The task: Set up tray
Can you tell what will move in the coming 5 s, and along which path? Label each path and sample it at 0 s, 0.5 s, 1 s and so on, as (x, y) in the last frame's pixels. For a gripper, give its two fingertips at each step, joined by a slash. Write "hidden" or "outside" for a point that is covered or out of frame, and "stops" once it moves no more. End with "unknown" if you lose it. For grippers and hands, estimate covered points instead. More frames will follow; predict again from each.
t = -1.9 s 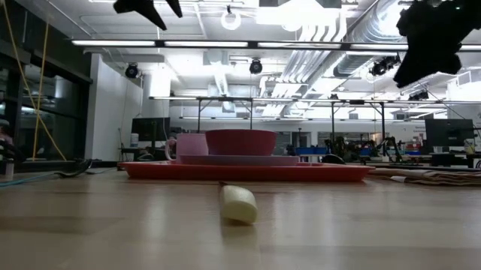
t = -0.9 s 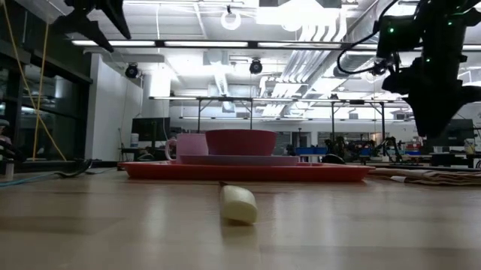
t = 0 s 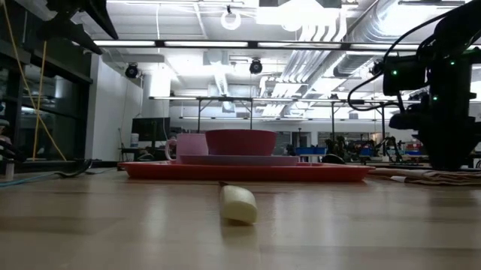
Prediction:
robot's right gripper: (440, 175)/(450, 176) (438, 175)/(447, 175) (401, 166)/(409, 168) (379, 157)/(386, 161) (381, 163)/(387, 166) (395, 182)/(401, 183) (404, 171)/(410, 172) (377, 147)/(383, 148) (391, 171)/(396, 171) (395, 182)/(399, 182) (399, 188)/(404, 186)

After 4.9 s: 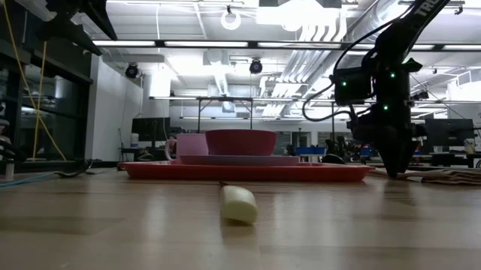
folded cloth napkin: (434, 176) (433, 175) (426, 175) (404, 170) (390, 166) (380, 161) (367, 156) (357, 157) (347, 159) (337, 162) (336, 163)
robot's right gripper: (398, 187)/(402, 185) (402, 188)/(403, 188) (386, 176)/(386, 176) (375, 166)/(375, 166) (356, 158)/(356, 158) (361, 153)/(361, 153) (351, 131)/(351, 131) (335, 140)/(335, 140) (317, 144)/(317, 144) (305, 161)/(305, 161) (308, 162)/(308, 162)

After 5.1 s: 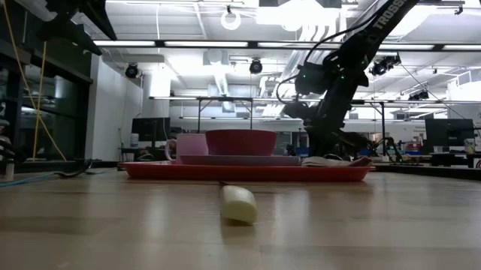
robot's right gripper: (310, 163)/(310, 163) (303, 160)/(303, 160) (303, 159)/(306, 161) (298, 152)/(305, 157) (303, 155)/(308, 158) (305, 162)/(311, 165) (306, 173)/(312, 175) (308, 173)/(313, 175) (301, 172)/(307, 174) (308, 174)/(314, 176) (306, 168)/(312, 171)

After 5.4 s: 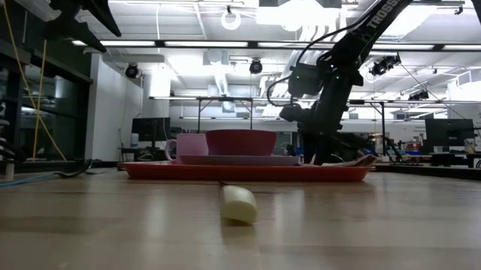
robot's right gripper: (306, 166)/(312, 169) (305, 167)/(311, 169) (303, 174)/(309, 176) (303, 173)/(309, 176) (303, 158)/(308, 160) (315, 164)/(321, 165) (311, 170)/(317, 172) (309, 170)/(315, 172) (308, 160)/(314, 162) (301, 118)/(306, 122) (293, 67)/(296, 74)

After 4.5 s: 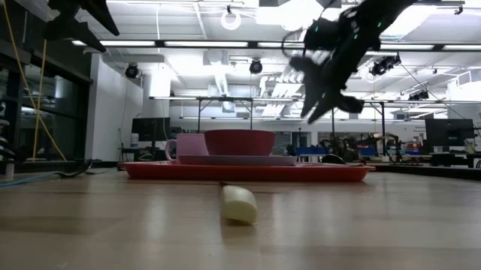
metal fork: (107, 171) (107, 171) (107, 171) (107, 171) (107, 171) (107, 171) (107, 171) (108, 171) (109, 171) (116, 156) (133, 119)
robot's left gripper: (105, 53)/(119, 36) (100, 55)/(113, 38) (101, 56)/(115, 38) (110, 83)/(127, 79) (104, 115)/(126, 119) (106, 149)/(127, 152) (101, 168)/(123, 170) (107, 170)/(123, 171) (117, 170)/(118, 170) (110, 164)/(110, 164) (127, 130)/(127, 130)
robot's right gripper: (301, 118)/(306, 122) (293, 67)/(296, 74) (282, 33)/(282, 41) (280, 33)/(280, 40) (280, 33)/(280, 41) (280, 32)/(280, 40) (278, 38)/(279, 45) stops

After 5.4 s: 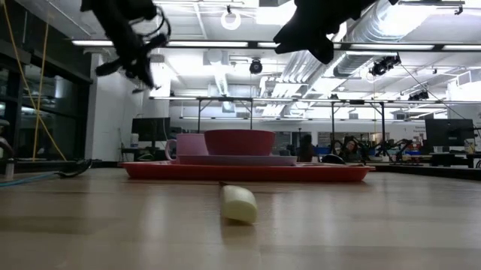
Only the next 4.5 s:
metal fork: (147, 89) (192, 53) (223, 37) (228, 27) (230, 25) (227, 29) (225, 34) (226, 38) (233, 40) (234, 42)
robot's left gripper: (153, 89)/(153, 89) (196, 54)/(196, 53) (227, 39)/(227, 39) (232, 29)/(232, 29) (235, 26)/(235, 25) (232, 30)/(233, 30) (228, 37)/(228, 37) (228, 37)/(228, 36) (238, 41)/(238, 40) (238, 43)/(238, 42)
robot's right gripper: (274, 42)/(276, 48) (263, 28)/(265, 33) (258, 60)/(260, 65) (247, 38)/(248, 46) (243, 28)/(243, 45) (240, 30)/(242, 47) (243, 30)/(249, 44) (246, 27)/(254, 40) (245, 32)/(253, 46) (237, 38)/(245, 52)

